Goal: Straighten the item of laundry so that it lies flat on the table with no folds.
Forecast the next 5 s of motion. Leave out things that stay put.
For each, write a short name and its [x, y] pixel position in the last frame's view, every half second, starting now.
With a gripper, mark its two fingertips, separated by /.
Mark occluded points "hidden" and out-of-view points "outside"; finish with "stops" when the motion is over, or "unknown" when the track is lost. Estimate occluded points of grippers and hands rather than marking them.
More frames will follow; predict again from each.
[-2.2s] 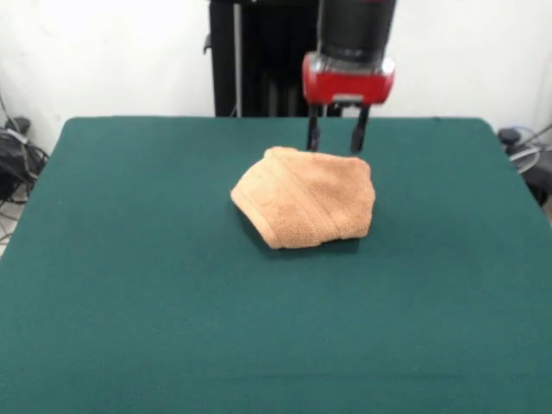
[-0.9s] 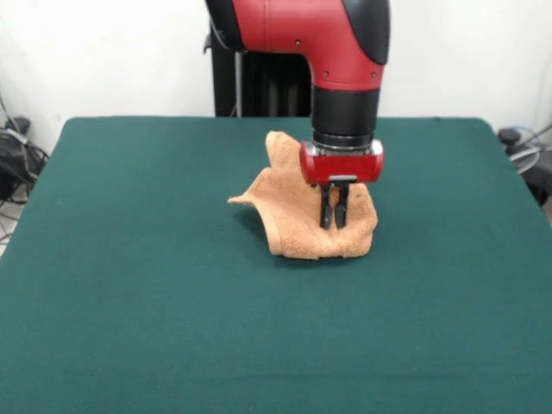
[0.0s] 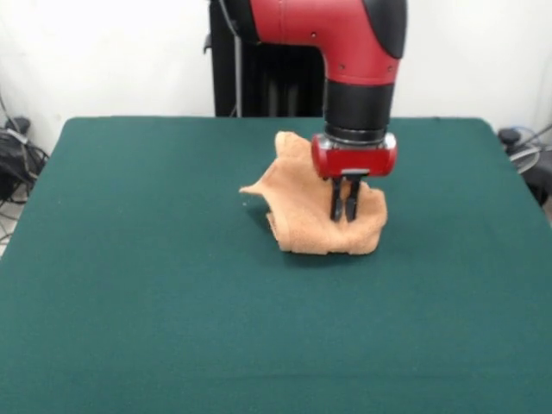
orange towel: [320, 199] [347, 180] [360, 163] [389, 140] [427, 116] [442, 111] [424, 113] [383, 135] [352, 161] [347, 184] [347, 215]
gripper: [344, 220]/[344, 220] [380, 175]/[380, 175] [403, 148]/[403, 148] [435, 116]/[435, 116] [477, 73]/[477, 73] [487, 59]/[487, 59] [474, 54]/[474, 54] [419, 71]/[419, 71] [358, 101]/[358, 101] [364, 109]/[364, 109] [401, 107]/[364, 109]

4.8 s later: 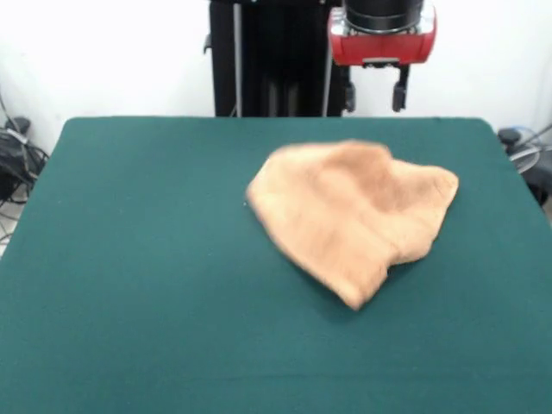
orange towel: [347, 211] [348, 218] [348, 218] [348, 218] [348, 219] [355, 228] [360, 235] [361, 236] [361, 237] [363, 242] [366, 245]
gripper: [385, 109]/[360, 110] [406, 106]/[369, 108] [415, 125]/[378, 128] [413, 237]/[377, 240] [422, 257]/[387, 260] [425, 269]/[391, 273] [435, 294]/[404, 298] [435, 295]/[404, 299] [434, 296]/[404, 301] [413, 306]/[413, 306] [426, 308]/[426, 308]

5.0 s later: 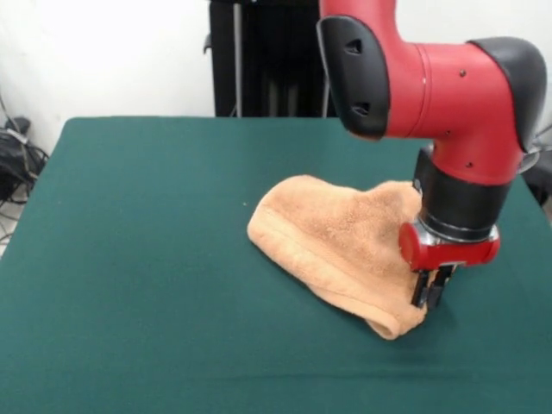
orange towel: [366, 245] [362, 229] [390, 193] [431, 203] [453, 181] [490, 154] [507, 112] [516, 152] [486, 270] [457, 271] [443, 281]
gripper: [427, 308]/[427, 308] [431, 258]/[431, 258] [456, 146]/[456, 146] [465, 99]/[465, 99] [476, 71]/[476, 71] outside outside outside outside [485, 133]/[485, 133] [428, 172]/[428, 172]

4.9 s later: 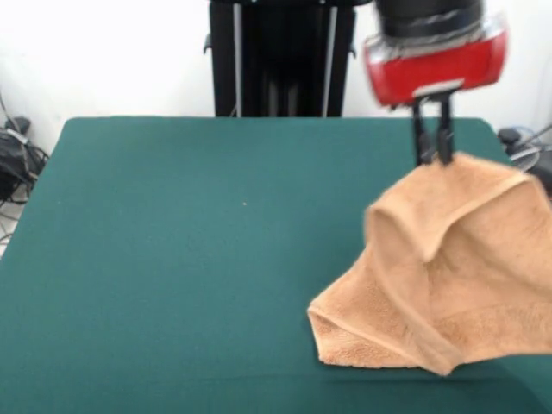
orange towel: [450, 278] [412, 293] [419, 288] [427, 287] [433, 287] [449, 275] [442, 218] [436, 218] [434, 217] [429, 226] [425, 233]
gripper: [442, 161]/[442, 161] [375, 219]/[375, 219] [381, 213]/[381, 213] [400, 207]/[400, 207] [425, 201]/[425, 201] [473, 145]/[473, 145] [479, 98]/[479, 98] [449, 105]/[449, 105] [433, 110]/[433, 110] [448, 108]/[419, 111] [452, 107]/[422, 111]

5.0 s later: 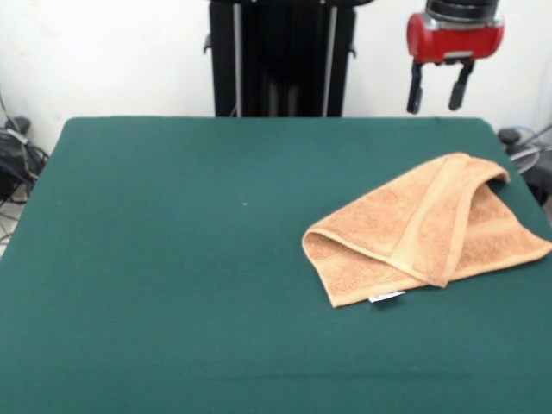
gripper: [452, 107]/[422, 111] [460, 104]/[430, 107] [504, 162]/[473, 166] [486, 256]/[454, 261] [470, 277]/[439, 281] [469, 279]/[438, 283] [470, 277]/[438, 281] [484, 258]/[452, 262] [473, 262]/[440, 266] [459, 267]/[428, 271] [459, 270]/[428, 274]

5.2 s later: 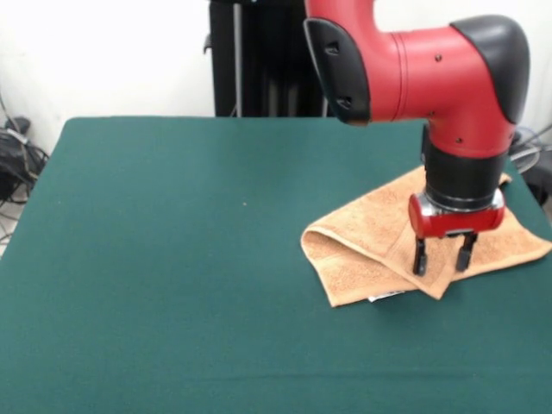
gripper: [459, 270]/[429, 274] [461, 271]/[431, 275] [461, 271]/[431, 276] [460, 270]/[430, 274] [460, 257]/[430, 261] [472, 225]/[440, 228] [472, 223]/[440, 227] [466, 226]/[435, 229] [452, 233]/[423, 236] [443, 235]/[415, 237] [456, 232]/[425, 226]

